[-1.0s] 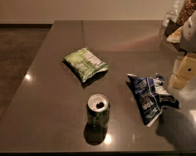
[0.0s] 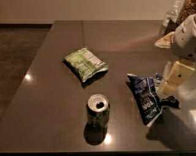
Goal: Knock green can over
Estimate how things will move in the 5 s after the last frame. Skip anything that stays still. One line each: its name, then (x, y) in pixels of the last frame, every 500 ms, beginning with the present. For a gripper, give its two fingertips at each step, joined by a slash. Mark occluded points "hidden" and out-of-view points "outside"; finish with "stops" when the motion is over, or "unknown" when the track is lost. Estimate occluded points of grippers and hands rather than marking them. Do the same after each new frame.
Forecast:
green can: (98, 113) (98, 113) (98, 113) (98, 113) (98, 113) (98, 113) (98, 113) (98, 113) (99, 108) (105, 96) (111, 84)
robot gripper: (155, 45)/(160, 97) (141, 51)/(147, 107) (127, 58)/(135, 117) (115, 64)/(123, 125) (108, 69)/(115, 132) (100, 74)/(107, 138) (95, 82)/(100, 135) (91, 91)/(93, 127) (89, 91)/(90, 119) (96, 80)/(98, 106) (104, 69)/(105, 93)

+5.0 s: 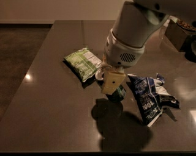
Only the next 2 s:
green can: (111, 84) (110, 83) (107, 83) (107, 85) (107, 86)
robot gripper: (104, 69)/(105, 93) (103, 69)/(105, 92) (102, 70)/(103, 93) (101, 72)/(102, 94) (100, 74)/(102, 96)

